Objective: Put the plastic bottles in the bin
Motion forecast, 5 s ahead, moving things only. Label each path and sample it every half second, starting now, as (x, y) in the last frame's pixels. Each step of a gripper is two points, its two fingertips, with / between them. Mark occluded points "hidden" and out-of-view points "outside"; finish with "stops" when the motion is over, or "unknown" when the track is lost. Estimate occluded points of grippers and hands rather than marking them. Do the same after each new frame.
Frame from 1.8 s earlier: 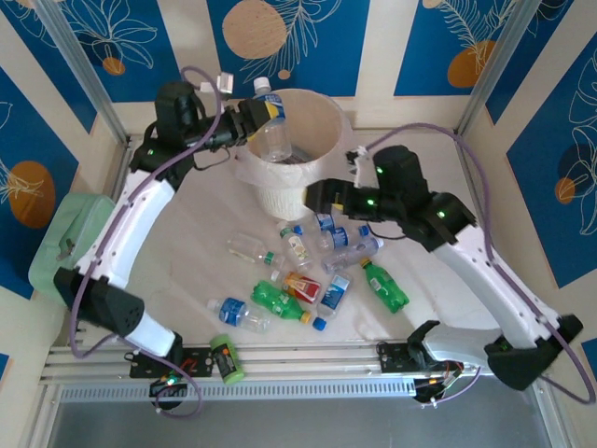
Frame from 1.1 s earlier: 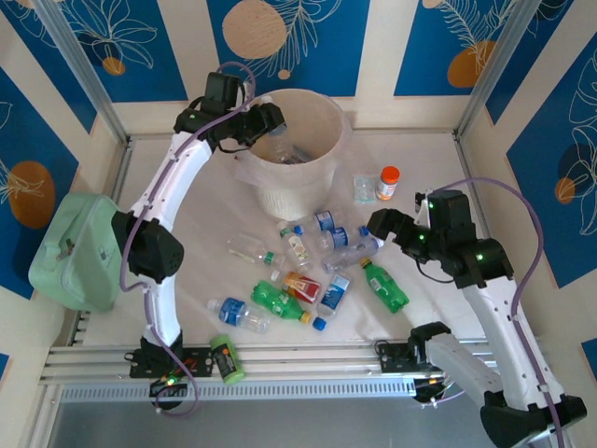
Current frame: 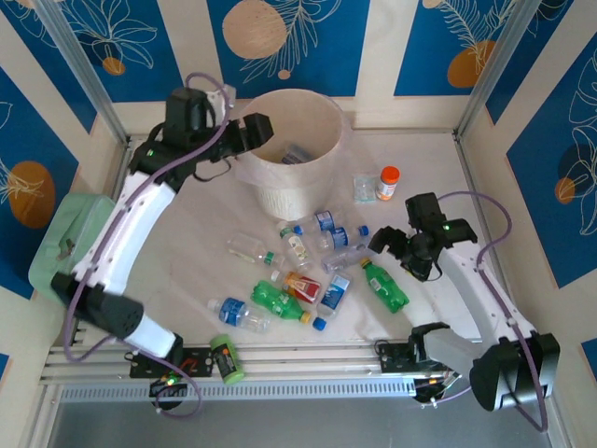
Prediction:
green bottle with yellow cap: (385, 287) (385, 287) (386, 288) (383, 288) (382, 286) (378, 265) (370, 244) (359, 220) (348, 195) (336, 174) (324, 154)
robot's left gripper: (251, 136)/(273, 128) (251, 160)/(270, 153) (252, 158)/(270, 151) (254, 164)/(271, 156) (255, 164)/(271, 156) (257, 164)/(274, 156) (307, 182)/(329, 188) (329, 204)/(349, 218) (338, 209)/(353, 220) (339, 210)/(352, 219) (316, 172)/(334, 180)
robot's right gripper: (377, 251)/(408, 269) (370, 276)/(405, 284) (372, 278)/(404, 287) (373, 278)/(398, 288) (376, 276)/(395, 284) (376, 260)/(392, 270) (358, 197)/(370, 209) (348, 180)/(358, 192) (344, 178)/(354, 191) (343, 175)/(357, 193) (386, 176)/(400, 199)

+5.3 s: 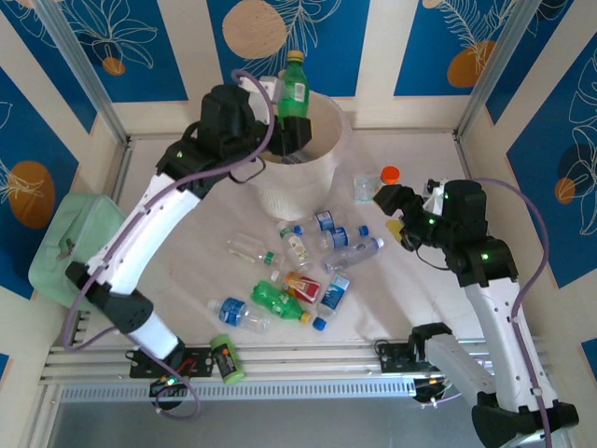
green bottle with yellow cap: (293, 98) (292, 108) (291, 120) (296, 151) (297, 159) stops
clear unlabelled bottle: (353, 255) (353, 255) (353, 255) (353, 255) (353, 255) (353, 255) (353, 255) (353, 257) (352, 256) (352, 254) (351, 236)
robot's left gripper: (290, 123)/(310, 125) (288, 125)/(307, 124) (283, 144)/(302, 143) (279, 144)/(306, 144) (269, 131)/(298, 132) (259, 169)/(285, 174) (264, 181)/(288, 184) stops
robot's right gripper: (375, 197)/(389, 221) (369, 209)/(384, 233) (367, 218)/(383, 241) (369, 222)/(386, 246) (367, 235)/(388, 258) (361, 240)/(382, 261) (358, 240)/(376, 261) (359, 243)/(376, 263) (358, 243)/(372, 261) (358, 241)/(370, 255) (360, 219)/(372, 234)

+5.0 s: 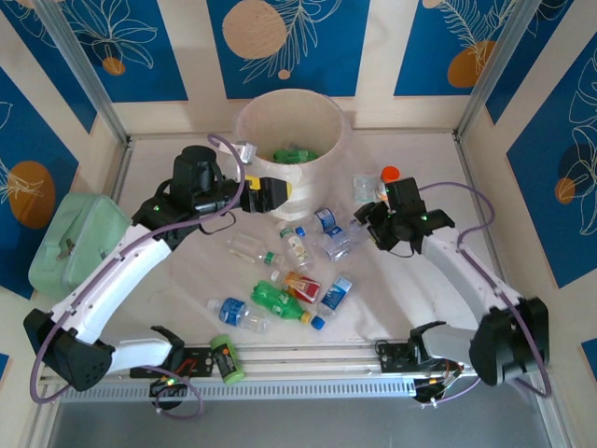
clear unlabelled bottle: (351, 236) (346, 223) (342, 210) (339, 205) (332, 194) (305, 144) (283, 109) (278, 132) (279, 157) stops
robot's left gripper: (265, 183)/(289, 187) (312, 205)/(331, 213) (325, 212)/(341, 221) (330, 217)/(341, 224) (327, 216)/(336, 222) (302, 142)/(318, 147) (273, 121)/(289, 121) (268, 128)/(291, 127) (261, 119)/(287, 117) (246, 166)/(269, 164) (251, 176)/(272, 172)
robot's right gripper: (360, 219)/(372, 235) (354, 200)/(365, 213) (340, 190)/(352, 202) (339, 188)/(351, 200) (340, 181)/(359, 199) (385, 188)/(403, 211) (374, 218)/(392, 242) (370, 222)/(388, 245) (363, 230)/(384, 252) (346, 231)/(367, 251) (338, 224)/(358, 242)

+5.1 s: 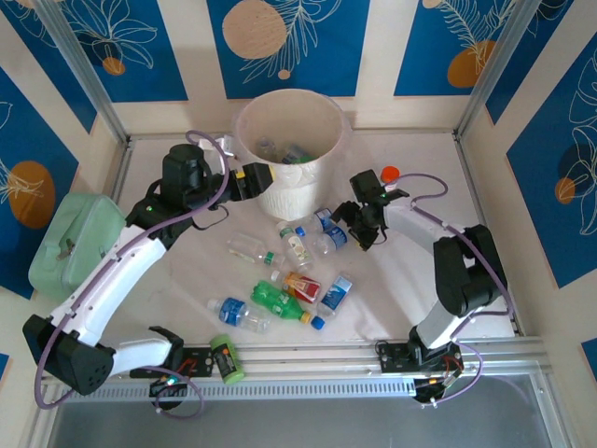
Pepsi bottle with blue cap: (335, 239) (342, 241) (347, 243) (355, 231) (359, 213) (353, 203) (347, 198) (345, 196) (325, 175) (302, 135) (290, 117)
robot's left gripper: (251, 177)/(272, 172) (252, 179)/(273, 175) (254, 181)/(275, 175) (256, 172)/(277, 168) (309, 188)/(325, 191) (334, 209)/(349, 216) (340, 214)/(350, 220) (339, 214)/(348, 219) (326, 208)/(338, 216) (284, 130)/(303, 135) (280, 130)/(300, 133)
robot's right gripper: (338, 223)/(357, 241) (339, 231)/(357, 248) (343, 236)/(357, 249) (353, 218)/(367, 231) (360, 201)/(370, 213) (347, 183)/(358, 194) (340, 180)/(351, 191) (337, 180)/(349, 191) (353, 172)/(371, 192) (365, 190)/(384, 211) (364, 206)/(384, 227)

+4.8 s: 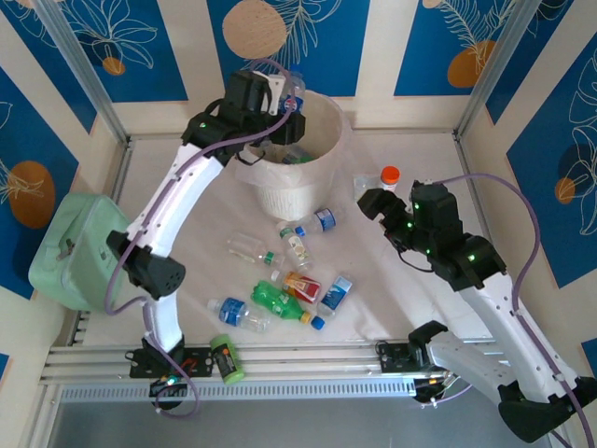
Pepsi bottle with blue cap: (290, 110) (289, 123) (288, 150) (287, 156) stops
Pepsi bottle with blue cap: (322, 220) (322, 220) (322, 220) (322, 220) (322, 220) (322, 220) (322, 221) (323, 222) (324, 223) (336, 229) (341, 230)
robot's left gripper: (279, 121)/(299, 124) (278, 135)/(297, 138) (273, 136)/(301, 140) (256, 132)/(285, 133) (252, 169)/(280, 171) (249, 174)/(278, 176) (250, 179)/(277, 180) (251, 179)/(277, 181) (251, 181)/(277, 183) (252, 182)/(278, 183) (270, 184)/(292, 183)
robot's right gripper: (364, 200)/(384, 221) (365, 209)/(386, 231) (367, 208)/(387, 231) (358, 210)/(375, 234) (346, 209)/(361, 233) (339, 206)/(351, 229) (336, 203)/(347, 226) (336, 207)/(347, 228) (337, 209)/(346, 225) (348, 209)/(357, 224) (369, 208)/(380, 222)

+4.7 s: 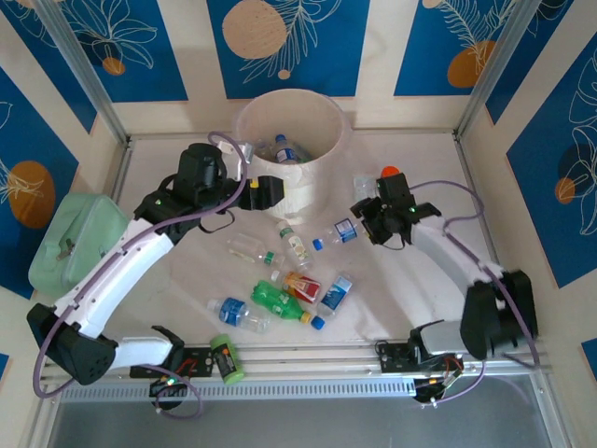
Pepsi bottle with blue cap: (342, 232) (341, 228) (339, 223) (338, 219) (330, 220) (323, 220) (314, 218) (309, 216) (294, 124) (294, 115) (299, 148)
robot's left gripper: (257, 184)/(282, 186) (293, 189)/(314, 190) (319, 211)/(337, 219) (323, 216)/(339, 224) (317, 217)/(337, 228) (306, 211)/(326, 225) (308, 216)/(321, 224) (308, 216)/(317, 221) (283, 121)/(300, 127) (283, 119)/(300, 119) (275, 123)/(305, 122)
robot's right gripper: (357, 215)/(367, 230) (372, 205)/(383, 219) (363, 194)/(372, 208) (351, 197)/(361, 211) (346, 200)/(356, 214) (337, 200)/(348, 212) (325, 194)/(335, 206) (321, 188)/(335, 204) (349, 195)/(366, 215) (350, 270)/(376, 286) (347, 284)/(374, 299)

